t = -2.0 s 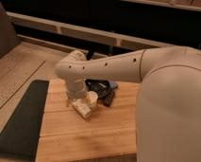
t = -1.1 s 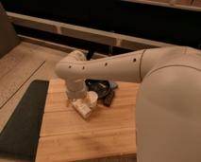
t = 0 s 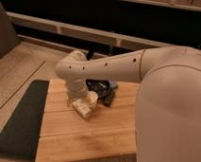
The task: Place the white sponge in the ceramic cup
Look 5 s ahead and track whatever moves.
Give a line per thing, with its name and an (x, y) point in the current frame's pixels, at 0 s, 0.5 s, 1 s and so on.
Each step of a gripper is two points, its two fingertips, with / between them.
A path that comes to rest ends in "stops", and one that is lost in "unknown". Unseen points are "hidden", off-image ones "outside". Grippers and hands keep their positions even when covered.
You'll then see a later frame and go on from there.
robot's right gripper: (70, 106)/(90, 104) (80, 94)/(99, 93) (84, 91)/(103, 90) (83, 95)/(102, 91) (87, 98)/(103, 90) (93, 99)/(107, 89) (106, 92)/(120, 83) (118, 87)/(131, 80) (121, 84)/(134, 77) (128, 80)/(140, 72) (126, 77)/(136, 68)

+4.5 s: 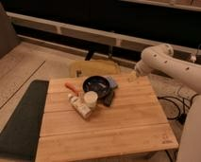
robot's right gripper: (128, 80)/(140, 72) (126, 77)/(136, 68) (126, 76)/(136, 68) (126, 74)/(137, 65) (120, 78)/(131, 70) (114, 82)/(123, 74) (113, 85)/(122, 77) (109, 86)/(117, 80) (110, 86)/(119, 80) (112, 86)/(117, 81) (115, 81)/(115, 81)

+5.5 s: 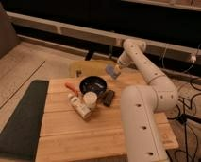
blue-gray sponge: (113, 72) (110, 69) (101, 73) (98, 74) (94, 75) (87, 79) (84, 84) (83, 88) (82, 91) (82, 95) (83, 96)
robot's right gripper: (116, 73)/(117, 72) (114, 71)/(115, 70) (107, 73)/(108, 72) (103, 74)/(104, 73) (97, 74)/(97, 73) (93, 80)/(93, 79) (90, 83)/(90, 82) (87, 89)/(87, 87) (87, 90)/(87, 89) (86, 93)/(86, 92) (88, 95)/(88, 93)

